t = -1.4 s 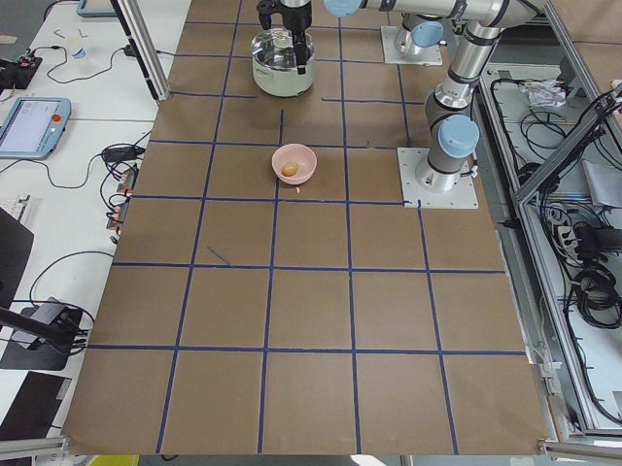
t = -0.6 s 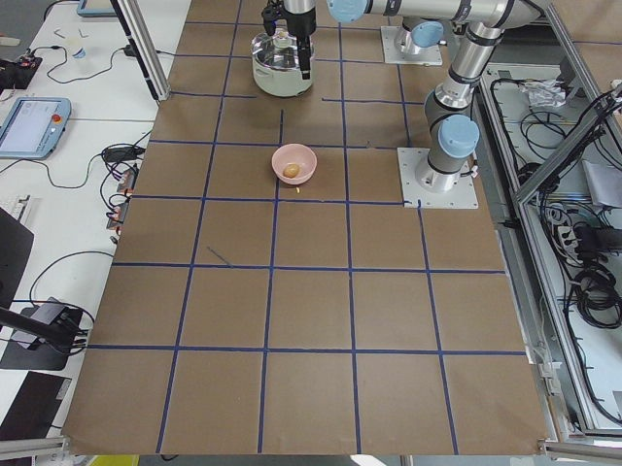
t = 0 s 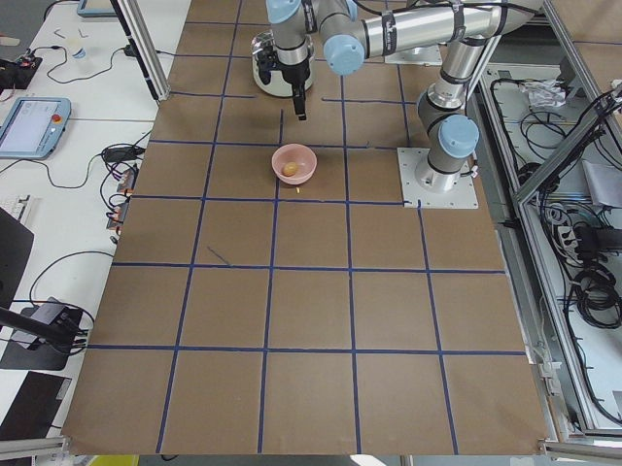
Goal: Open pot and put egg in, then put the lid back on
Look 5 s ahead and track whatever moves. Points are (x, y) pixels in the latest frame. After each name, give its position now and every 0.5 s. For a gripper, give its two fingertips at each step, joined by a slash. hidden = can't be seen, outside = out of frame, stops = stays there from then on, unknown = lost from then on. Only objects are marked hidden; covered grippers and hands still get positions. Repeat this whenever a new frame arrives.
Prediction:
glass pot lid: (282, 46) (282, 46) (282, 46) (282, 46) (282, 46) (282, 46) (282, 46) (277, 39) (273, 32) (271, 20) (270, 8)
robot's left gripper: (305, 113)/(304, 93) (294, 142)/(294, 122) (291, 157)/(288, 138) (296, 172)/(288, 153) (299, 174)/(289, 156) stops
robot's right gripper: outside (279, 3)/outside (274, 23)/(281, 12) (277, 37)/(284, 26) (277, 42)/(283, 30) (278, 46)/(284, 35) (280, 50)/(285, 39) (279, 48)/(282, 42) (271, 34)/(274, 27) (265, 10)/(268, 3) outside

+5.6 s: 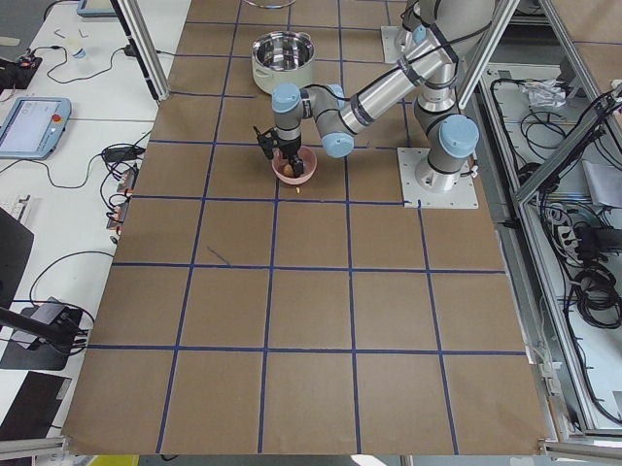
brown egg: (290, 169) (290, 169) (290, 169) (290, 171) (287, 169) (284, 166) (281, 153) (277, 114) (273, 75) (270, 53) (268, 54)
robot's left gripper: (297, 177)/(287, 160) (298, 177)/(288, 161) (297, 177)/(289, 163) (296, 175)/(290, 166) (294, 175)/(289, 166) (290, 172)/(285, 163) (279, 149)/(275, 140) (273, 102)/(270, 92) (273, 73)/(271, 63) (274, 58)/(272, 48) (270, 58)/(269, 49)

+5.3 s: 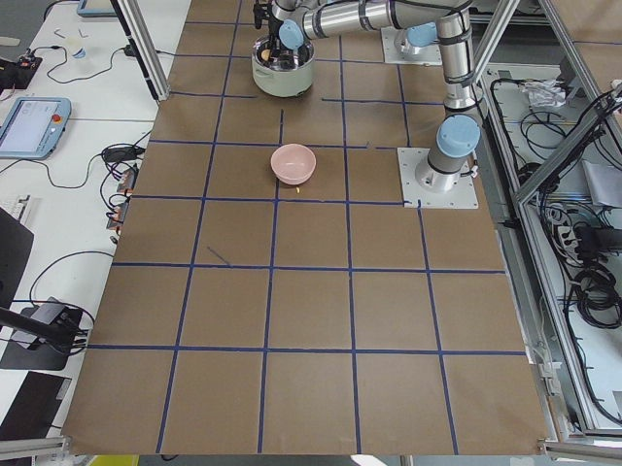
glass pot lid: hidden hidden hidden hidden hidden hidden hidden (277, 21) (281, 31) (285, 41) (285, 45)
robot's left gripper: (270, 61)/(269, 53) (272, 66)/(272, 58) (273, 70)/(273, 61) (273, 69)/(272, 57) (268, 65)/(267, 49) (271, 68)/(268, 50) (284, 79)/(279, 60) (293, 80)/(289, 61) (296, 75)/(296, 57) stops
robot's right gripper: outside outside outside outside outside outside (274, 1)/outside (276, 23)/(279, 16) (281, 36)/(284, 30) (284, 40)/(287, 34) (285, 43)/(288, 37)

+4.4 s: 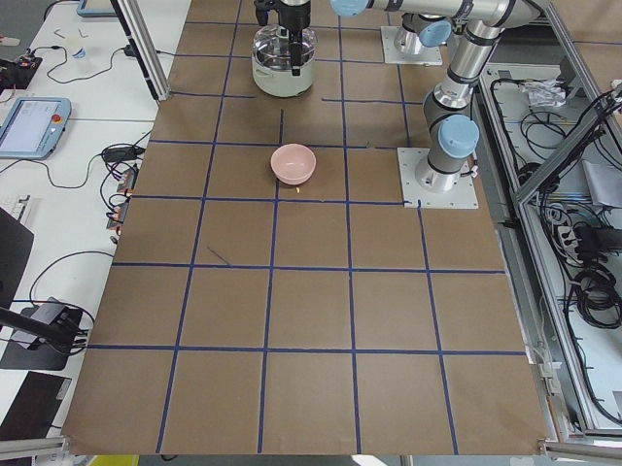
robot's right gripper: (283, 39)/(286, 33) (285, 42)/(288, 36) (284, 44)/(288, 38) (284, 45)/(287, 39) (284, 45)/(287, 39) (284, 45)/(286, 39) (284, 45)/(286, 39) (283, 45)/(286, 38) (280, 41)/(283, 34) (267, 11)/(273, 2) outside

